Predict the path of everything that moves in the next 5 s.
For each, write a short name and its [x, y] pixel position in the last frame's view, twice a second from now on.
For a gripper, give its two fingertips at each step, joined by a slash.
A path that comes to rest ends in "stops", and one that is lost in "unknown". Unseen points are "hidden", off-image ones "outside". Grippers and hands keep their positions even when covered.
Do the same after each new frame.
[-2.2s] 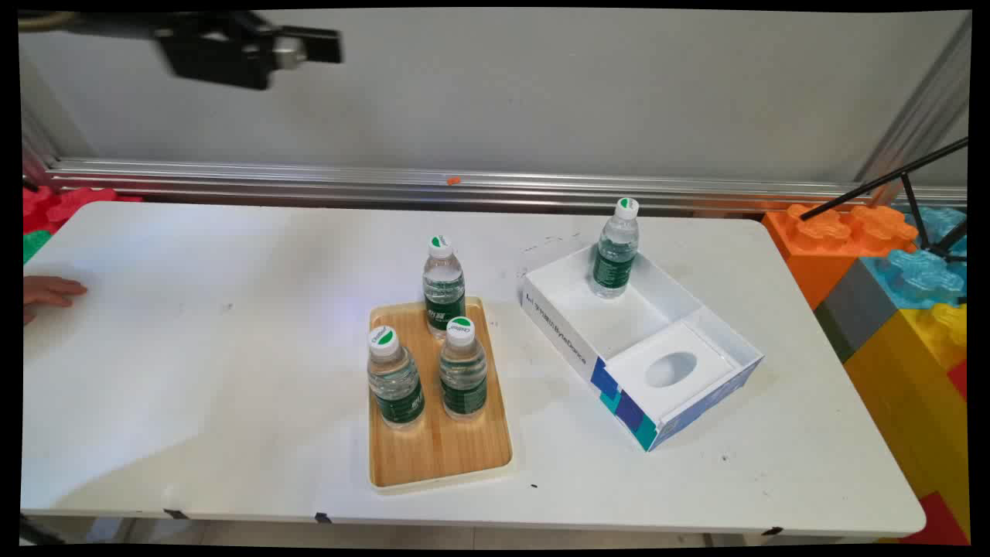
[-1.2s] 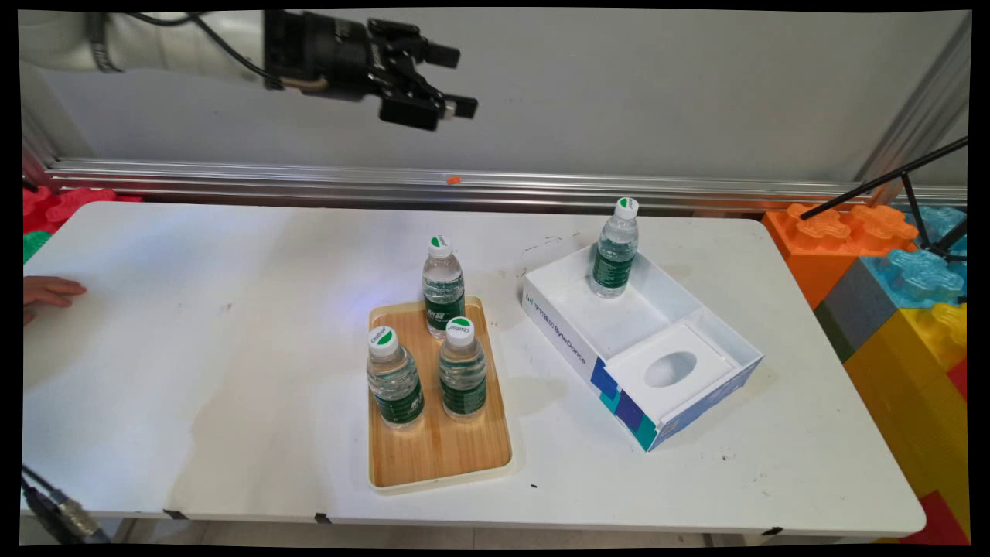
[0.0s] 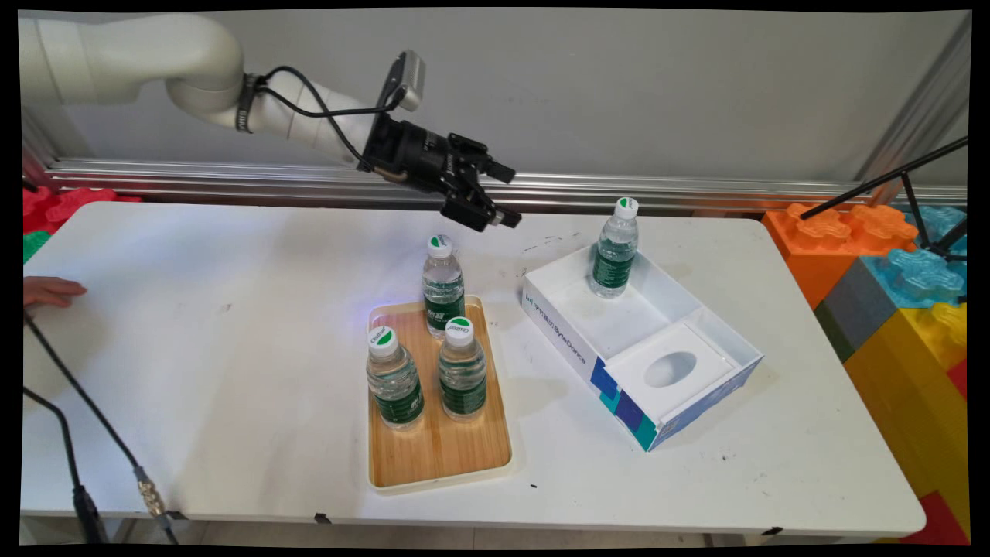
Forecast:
black two-finger gripper: [518, 221]/[514, 176] [530, 213]/[530, 169] [542, 205]/[547, 161] [554, 200]/[562, 158] [565, 212]/[570, 171] [579, 228]/[582, 187] [592, 242]/[594, 202] [601, 256]/[607, 215] [610, 261]/[618, 222] [616, 257]/[622, 217] [623, 248]/[627, 217]

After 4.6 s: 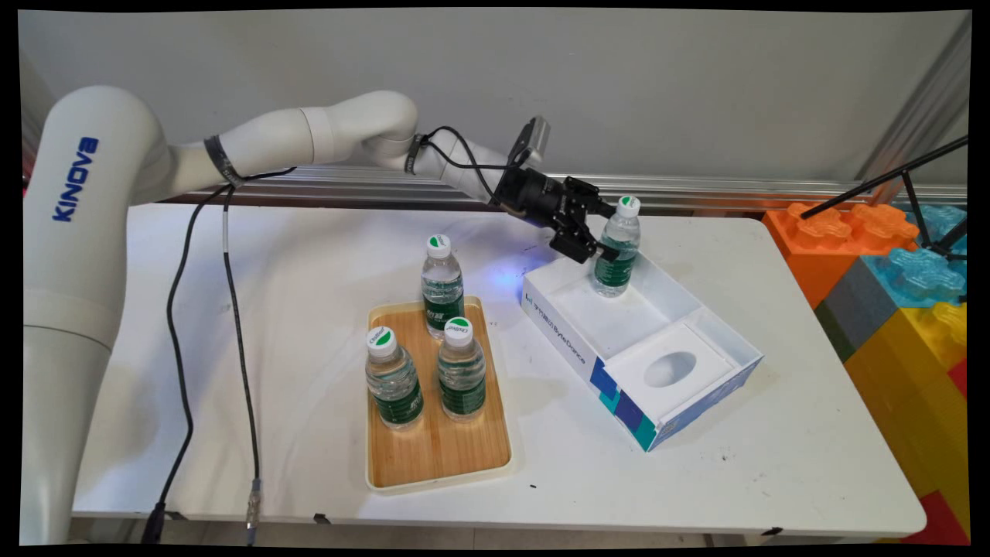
clear water bottle with green label: [617, 249] [619, 249] [617, 246] [615, 242] [615, 225] [612, 200] [593, 160] [562, 134] [532, 124] [491, 128] [449, 149]
black two-finger gripper: [617, 255]/[622, 215] [624, 247]/[628, 218] [624, 242]/[626, 214] [622, 238]/[624, 210] [621, 220]/[622, 193] [617, 196]/[617, 168] [598, 155]/[595, 129] [566, 128]/[561, 103] [537, 118]/[531, 93] [494, 122]/[486, 97] [449, 142]/[441, 118]

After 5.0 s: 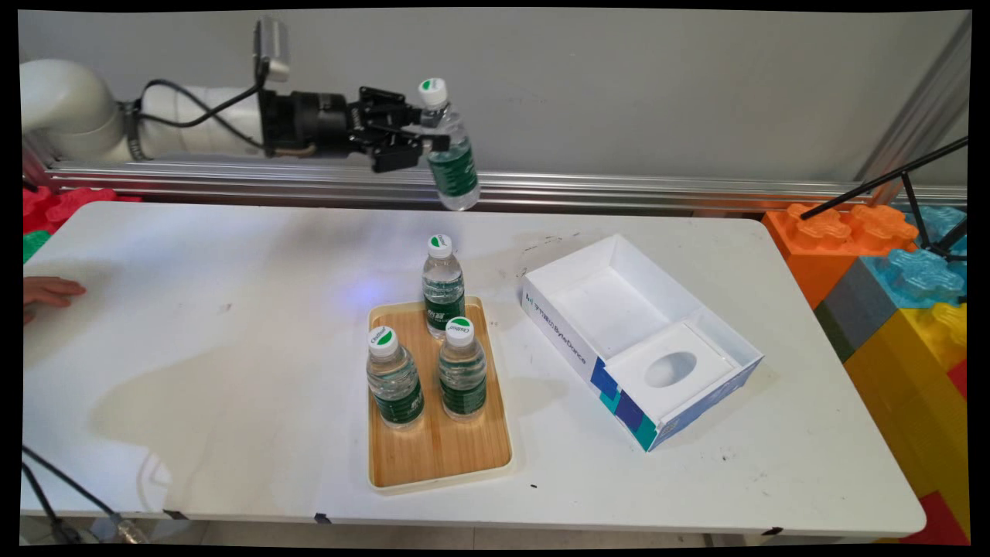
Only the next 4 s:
clear water bottle with green label: [449, 149] [423, 183] [409, 211] [402, 235] [394, 258] [390, 274] [394, 278] stops
black two-finger gripper: [449, 142]/[441, 118] [422, 181]/[415, 152] [408, 209]/[402, 179] [400, 232]/[396, 201] [392, 255]/[389, 223] [388, 271]/[387, 237] [393, 277]/[391, 241] [396, 278]/[394, 246] [396, 283]/[396, 251]

